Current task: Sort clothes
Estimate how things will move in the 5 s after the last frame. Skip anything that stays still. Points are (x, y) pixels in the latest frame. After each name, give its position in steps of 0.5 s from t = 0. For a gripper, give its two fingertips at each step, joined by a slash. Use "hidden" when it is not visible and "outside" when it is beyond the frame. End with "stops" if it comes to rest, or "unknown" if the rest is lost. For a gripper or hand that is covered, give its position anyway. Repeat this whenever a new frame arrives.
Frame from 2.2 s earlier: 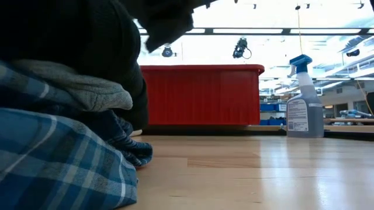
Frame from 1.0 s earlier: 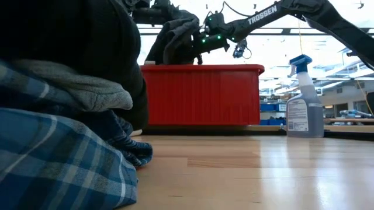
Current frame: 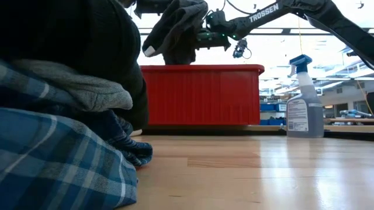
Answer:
dark gray cargo pants: (176, 33) (174, 26) (160, 19) (141, 11) (126, 8) (119, 10) (116, 14) (124, 23) (144, 37) (151, 51) (144, 64)
black garment: (67, 47) (67, 47) (67, 47) (67, 47) (67, 47) (67, 47) (67, 47) (67, 48) (67, 48) (61, 53) (53, 66)
light gray garment: (61, 86) (61, 86) (61, 86) (61, 86) (61, 86) (61, 86) (61, 86) (61, 87) (61, 86) (44, 85) (16, 90)
dark blue jeans: (82, 128) (82, 128) (82, 128) (82, 128) (82, 128) (82, 128) (82, 128) (82, 128) (82, 128) (72, 132) (56, 140)
blue plaid shirt: (56, 152) (56, 152) (56, 152) (56, 152) (56, 152) (56, 152) (56, 152) (56, 152) (56, 152) (44, 160) (23, 174)
robot's left gripper: (197, 12)/(197, 8) (199, 3)/outside outside outside outside outside outside outside outside outside outside
robot's right gripper: (171, 36)/(171, 43) (177, 26)/(177, 34) outside/(153, 2) outside outside outside outside (53, 7)/(77, 45) outside outside outside

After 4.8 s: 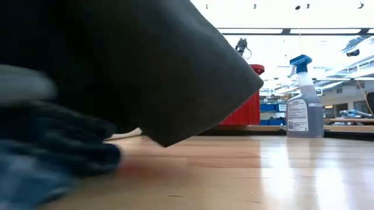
dark gray cargo pants: (146, 58) (140, 73) (140, 75) (140, 81) (141, 81) (141, 80) (139, 82) (139, 82) (149, 80) (197, 70) (248, 67)
black garment: (56, 61) (50, 73) (50, 73) (52, 88) (52, 90) (51, 90) (51, 90) (51, 90) (71, 91) (170, 94) (258, 99)
light gray garment: (20, 86) (10, 96) (10, 97) (13, 117) (12, 120) (12, 120) (12, 120) (12, 120) (32, 121) (129, 123) (222, 124)
dark blue jeans: (58, 138) (53, 143) (53, 143) (53, 152) (53, 153) (53, 153) (53, 153) (53, 153) (72, 152) (172, 144) (269, 139)
blue plaid shirt: (26, 172) (19, 177) (19, 177) (19, 182) (19, 183) (19, 183) (19, 183) (19, 183) (38, 179) (135, 159) (229, 141)
robot's left gripper: outside outside outside outside outside outside outside outside outside outside (159, 117)/(163, 113)
robot's right gripper: outside outside outside outside outside (77, 3)/(96, 41) outside/(92, 35) outside outside outside outside

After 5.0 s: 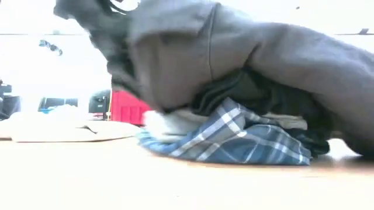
dark gray cargo pants: (248, 67) (268, 85) (268, 84) (268, 84) (268, 84) (268, 84) (268, 84) (276, 84) (279, 88) stops
black garment: (258, 99) (270, 110) (271, 110) (271, 110) (271, 110) (271, 110) (271, 110) (281, 110) (287, 113) stops
light gray garment: (222, 124) (244, 126) (245, 127) (245, 127) (245, 127) (245, 127) (246, 127) (256, 127) (264, 128) stops
dark blue jeans: (269, 139) (289, 142) (289, 142) (289, 142) (289, 142) (289, 142) (290, 142) (300, 142) (308, 143) stops
blue plaid shirt: (229, 141) (247, 138) (247, 139) (247, 139) (247, 139) (247, 139) (248, 139) (258, 139) (266, 140) stops
robot's left gripper: (159, 117)/(163, 113) (169, 99)/(174, 85) (156, 87)/(163, 65) (166, 87)/(176, 73) (194, 95)/(203, 80) (181, 107)/(190, 94) (178, 110)/(193, 91) (205, 139)/(223, 115) (211, 143)/(228, 119) stops
robot's right gripper: outside outside outside/(264, 10) (266, 56)/(274, 61) (255, 44)/(257, 50) (269, 45)/(275, 55) (262, 57)/(270, 78) (271, 57)/(272, 78) (300, 74)/(297, 90) outside/(366, 92) (342, 128)/(337, 134)

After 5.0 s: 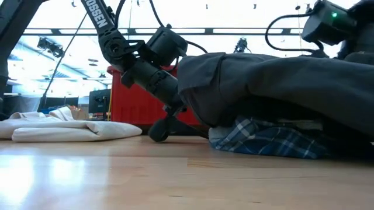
dark gray cargo pants: (278, 89) (280, 92) (284, 90) (283, 98) (285, 95) (286, 94) (284, 96) (282, 98) (282, 98) (284, 96) (297, 90)
black garment: (288, 114) (280, 115) (280, 112) (281, 118) (280, 117) (275, 116) (273, 117) (273, 118) (273, 118) (270, 116) (275, 110)
light gray garment: (265, 129) (260, 125) (258, 120) (260, 129) (256, 128) (251, 125) (248, 126) (248, 128) (248, 128) (243, 126) (244, 114)
dark blue jeans: (309, 143) (299, 140) (296, 137) (297, 139) (292, 138) (287, 137) (285, 136) (285, 136) (285, 136) (279, 135) (276, 127)
blue plaid shirt: (267, 141) (262, 138) (261, 134) (267, 141) (262, 140) (257, 140) (255, 140) (256, 140) (256, 140) (253, 139) (257, 132)
robot's left gripper: (210, 143)/(227, 118) (216, 134)/(231, 108) (227, 115)/(236, 88) (204, 140)/(221, 108) (170, 130)/(184, 97) (179, 134)/(195, 104) (190, 105)/(197, 76) (190, 111)/(202, 90) (191, 137)/(205, 118) (193, 142)/(205, 121) (207, 125)/(214, 94)
robot's right gripper: (342, 128)/(337, 134) (287, 120)/(285, 124) (298, 125)/(297, 131) (297, 124)/(297, 131) (293, 122)/(294, 129) (271, 103)/(274, 109) (267, 59)/(267, 69) (281, 58)/(280, 71) (293, 42)/(291, 60) (283, 84)/(280, 94) (283, 120)/(279, 121)

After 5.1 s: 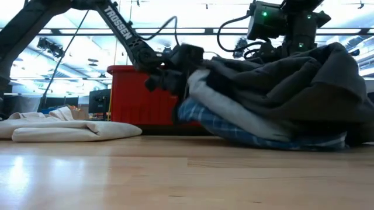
dark gray cargo pants: (301, 89) (302, 89) (295, 90) (296, 91) (297, 91) (295, 91) (292, 92) (289, 93) (286, 95) (284, 97) (281, 99)
black garment: (278, 108) (285, 104) (276, 103) (276, 105) (275, 106) (273, 108) (270, 109) (266, 111) stops
light gray garment: (245, 110) (253, 100) (247, 103) (247, 106) (247, 110) (246, 112) (244, 114) (241, 117) stops
dark blue jeans: (276, 125) (282, 120) (273, 121) (274, 122) (273, 124) (273, 125) (270, 127) (268, 128) stops
blue plaid shirt: (259, 130) (261, 121) (256, 121) (256, 123) (257, 126) (256, 127) (254, 128) stops
robot's left gripper: (210, 114)/(216, 82) (212, 90)/(212, 55) (216, 94)/(219, 60) (217, 99)/(222, 67) (217, 103)/(226, 70) (209, 102)/(218, 69) (206, 106)/(215, 74) (207, 106)/(217, 74) (208, 106)/(218, 73) (208, 102)/(216, 68) (208, 100)/(215, 66)
robot's right gripper: (283, 118)/(280, 119) (283, 116)/(278, 115) (274, 115)/(269, 115) (277, 114)/(271, 113) (278, 114)/(271, 113) (278, 95)/(273, 96) (267, 88)/(274, 88) (234, 91)/(240, 96) (218, 93)/(222, 99) (210, 107)/(213, 110) (219, 73)/(222, 78)

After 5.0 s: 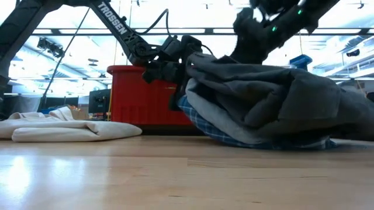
dark gray cargo pants: (281, 99) (282, 99) (278, 96) (283, 99) (297, 95) (272, 97) (247, 99) (224, 99) (210, 90) (199, 87) (194, 94)
black garment: (266, 113) (266, 113) (263, 111) (270, 114) (284, 112) (262, 113) (240, 113) (222, 112) (220, 101) (217, 98) (212, 104)
light gray garment: (241, 118) (242, 119) (238, 123) (245, 121) (259, 122) (238, 125) (217, 127) (200, 128) (198, 126) (196, 126) (193, 127)
dark blue jeans: (268, 130) (270, 130) (268, 131) (275, 131) (289, 132) (266, 131) (242, 131) (222, 130) (218, 130) (213, 129) (209, 130)
blue plaid shirt: (253, 131) (255, 131) (254, 133) (259, 132) (275, 134) (251, 134) (227, 135) (207, 135) (202, 135) (199, 135) (196, 135)
robot's left gripper: (208, 100)/(215, 66) (208, 102)/(215, 68) (207, 101)/(214, 66) (209, 102)/(216, 66) (211, 120)/(224, 88) (218, 127)/(221, 119) (193, 119)/(195, 116) (159, 133)/(161, 130) (157, 136)/(159, 133) stops
robot's right gripper: (219, 73)/(222, 78) (217, 61)/(218, 71) (188, 83)/(192, 90) (219, 46)/(220, 57) (313, 47)/(316, 62) (321, 52)/(326, 66) (325, 38)/(337, 53) (281, 98)/(299, 116) (253, 97)/(276, 124) (238, 98)/(264, 124) (239, 122)/(266, 147)

